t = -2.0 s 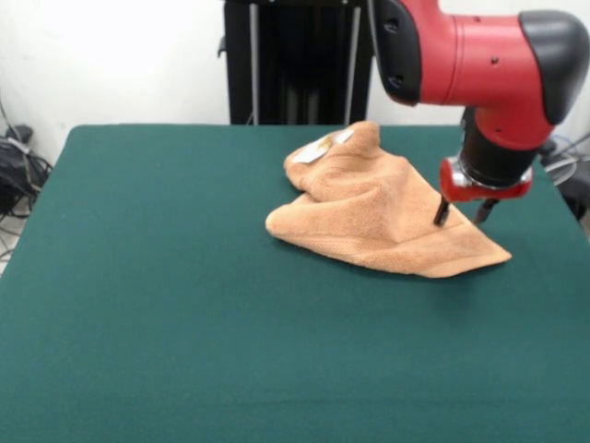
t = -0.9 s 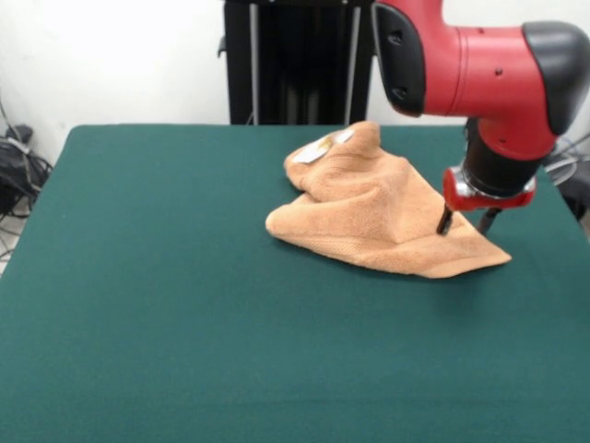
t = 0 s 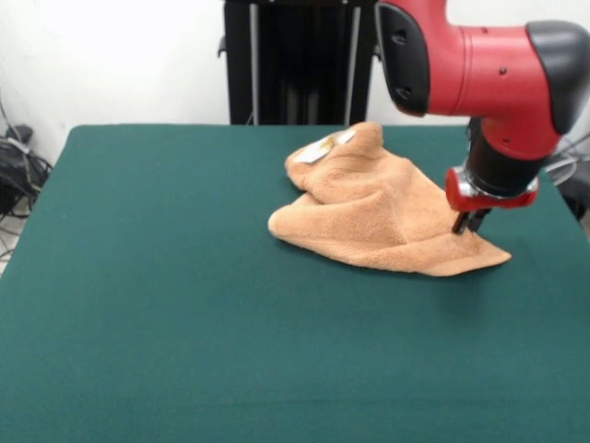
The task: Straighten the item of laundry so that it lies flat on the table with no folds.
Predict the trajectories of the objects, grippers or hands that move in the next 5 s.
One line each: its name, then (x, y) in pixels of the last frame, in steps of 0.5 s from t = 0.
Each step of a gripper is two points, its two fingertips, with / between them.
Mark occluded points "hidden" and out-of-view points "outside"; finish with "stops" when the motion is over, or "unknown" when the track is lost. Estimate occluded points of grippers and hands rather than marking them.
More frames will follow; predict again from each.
orange towel: (383, 209) (383, 209) (386, 217) (401, 223) (411, 233) (410, 234) (410, 236) (414, 244) (415, 248) (421, 253) (435, 269)
gripper: (466, 231)/(466, 231) (467, 231)/(467, 231) (474, 247)/(474, 247) (491, 247)/(491, 247) (492, 264)/(492, 264) (488, 266)/(488, 266) (488, 266)/(488, 266) (497, 290)/(497, 290) (498, 298)/(498, 298) (504, 299)/(504, 299) (529, 299)/(529, 299)

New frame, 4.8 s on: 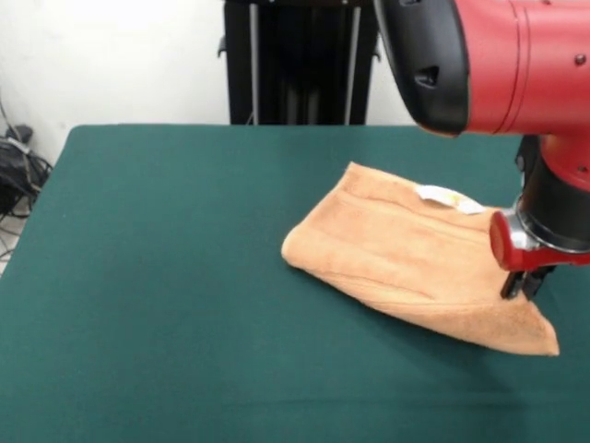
orange towel: (430, 259) (442, 284) (445, 290) stops
gripper: (522, 297)/(522, 297) (547, 300)/(520, 303) (556, 297)/(515, 302) (540, 283)/(498, 287) (484, 281)/(442, 283) (449, 285)/(408, 285) (455, 290)/(416, 291) (462, 287)/(422, 289) (437, 276)/(397, 278) (399, 270)/(359, 270) (394, 267)/(355, 267)

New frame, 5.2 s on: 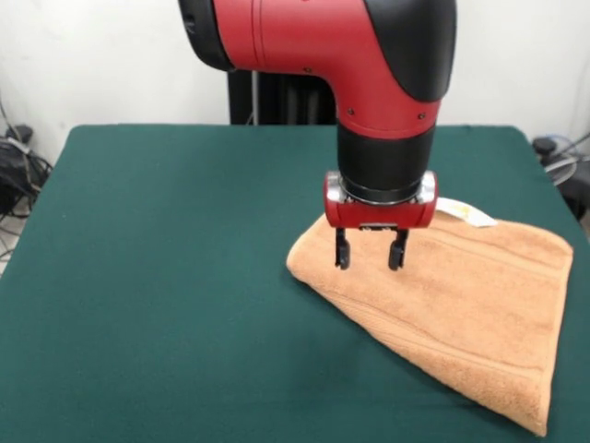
gripper: (391, 266)/(352, 267) (385, 271)/(348, 272) (383, 276)/(347, 277) (383, 278)/(348, 279) (384, 281)/(350, 282) (388, 290)/(353, 291) (387, 292)/(353, 294) (387, 293)/(352, 294) (386, 293)/(352, 294) (369, 293)/(369, 293) (369, 293)/(369, 293)

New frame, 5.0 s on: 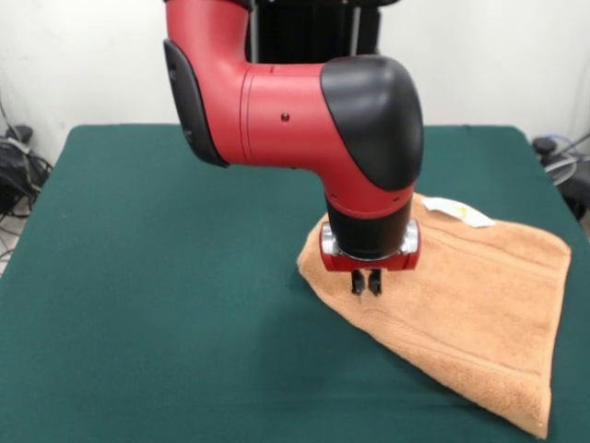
orange towel: (445, 293) (437, 293) (399, 298) (369, 301) (372, 303) (362, 307) (352, 309) (311, 308) (263, 304) (245, 303) (266, 297)
gripper: (369, 293)/(369, 293) (360, 272)/(360, 272) (321, 246)/(321, 246) (301, 248)/(301, 248) (312, 253)/(312, 253) (297, 254)/(297, 254) (289, 267)/(289, 267) (238, 254)/(238, 254) (171, 231)/(171, 231) (210, 246)/(210, 246) (261, 241)/(261, 241)

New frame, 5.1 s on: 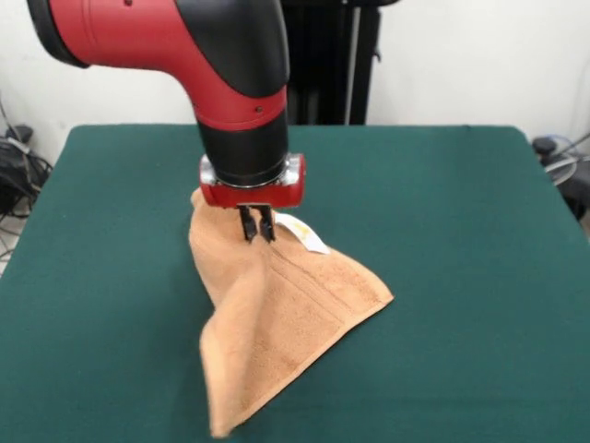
orange towel: (271, 295) (277, 293) (269, 293) (272, 293) (272, 294) (258, 295) (230, 303) (225, 305) stops
gripper: (262, 241)/(262, 241) (268, 237)/(268, 237) (287, 234)/(254, 235) (294, 230)/(260, 232) (296, 230)/(263, 232) (276, 214)/(242, 215) (267, 188)/(230, 189) (267, 189)/(230, 190) (277, 193)/(241, 195) (285, 210)/(249, 212) (313, 218)/(278, 221)

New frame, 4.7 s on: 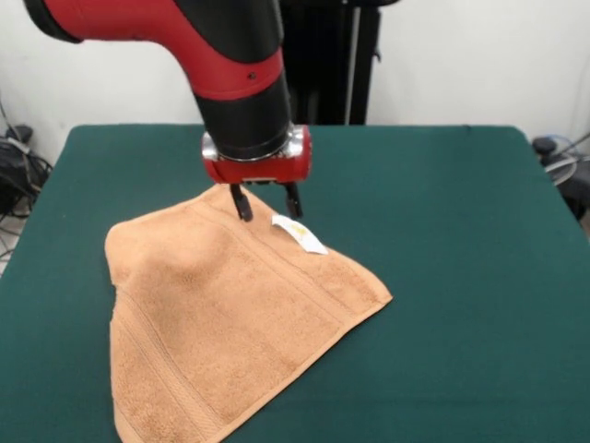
gripper: (289, 215)/(253, 217) (326, 219)/(290, 222) (338, 221)/(302, 225) (338, 228)/(304, 232) (338, 231)/(305, 235) (338, 232)/(305, 236) (343, 243)/(309, 246) (348, 254)/(314, 258) (338, 257)/(305, 261) stops

